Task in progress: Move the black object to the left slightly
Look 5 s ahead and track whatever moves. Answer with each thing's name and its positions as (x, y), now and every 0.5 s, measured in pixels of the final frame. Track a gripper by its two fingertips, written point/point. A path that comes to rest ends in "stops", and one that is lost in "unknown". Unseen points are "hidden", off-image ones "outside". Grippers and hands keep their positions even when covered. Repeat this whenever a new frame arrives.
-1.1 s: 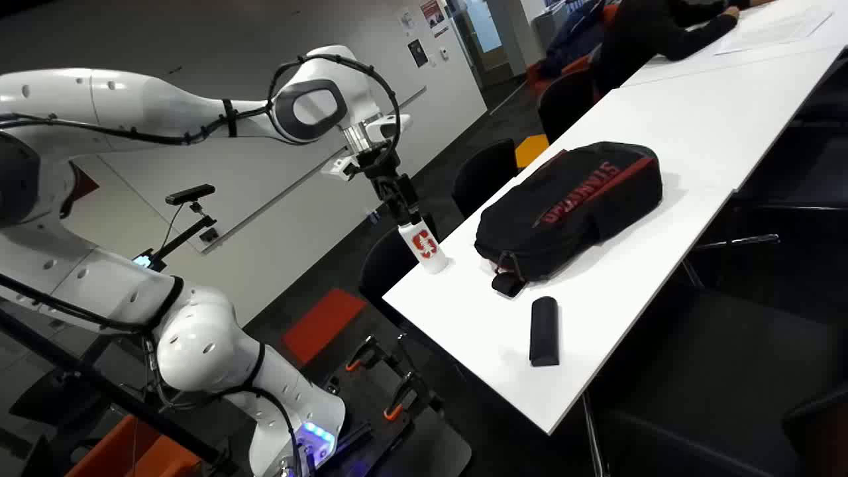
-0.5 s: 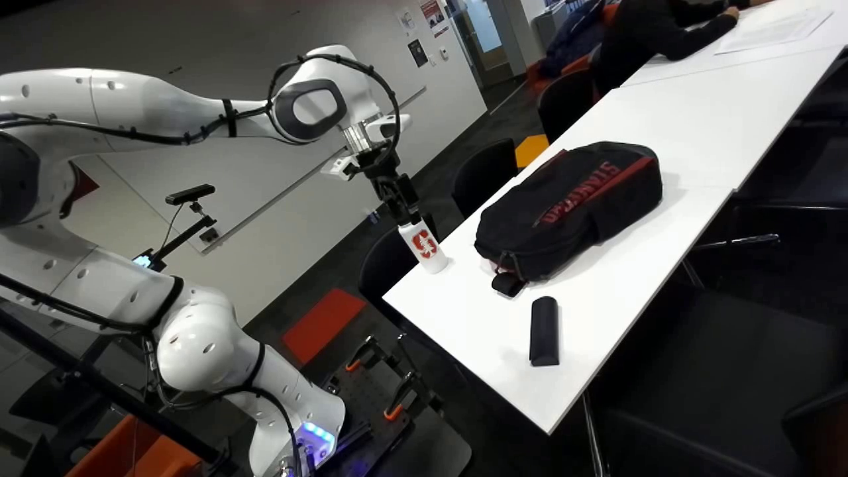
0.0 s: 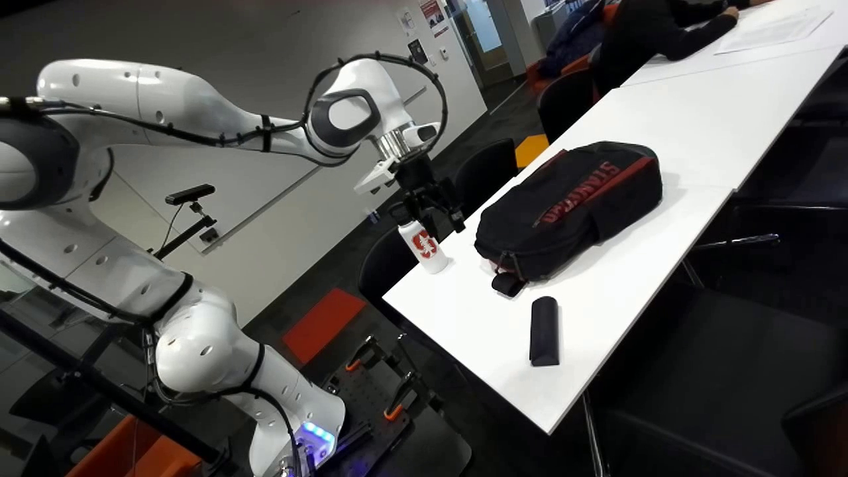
black glasses case: (545, 331) (545, 331) (545, 331) (545, 331) (545, 331) (545, 331) (541, 331) (531, 331) (522, 331) (492, 319) (461, 306)
gripper: (462, 230)/(437, 235) (520, 263)/(485, 267) (525, 266)/(489, 270) (552, 296)/(515, 303) (554, 311)/(517, 315) (553, 318)/(517, 322) (559, 325)/(523, 329) (558, 329)/(533, 332) (538, 328)/(515, 336) (494, 320)/(474, 332) (470, 301)/(454, 314)

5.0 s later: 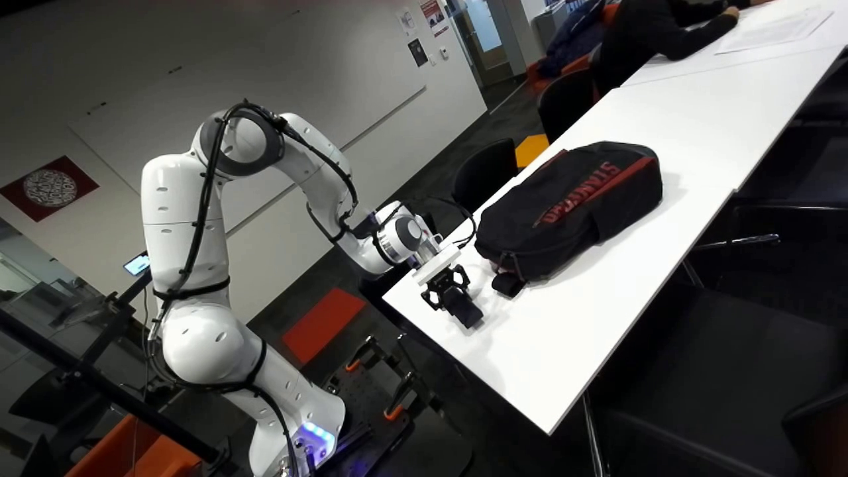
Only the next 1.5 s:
gripper: (470, 301)/(454, 314) (468, 298)/(451, 314) (470, 292)/(447, 311) (462, 276)/(438, 297)

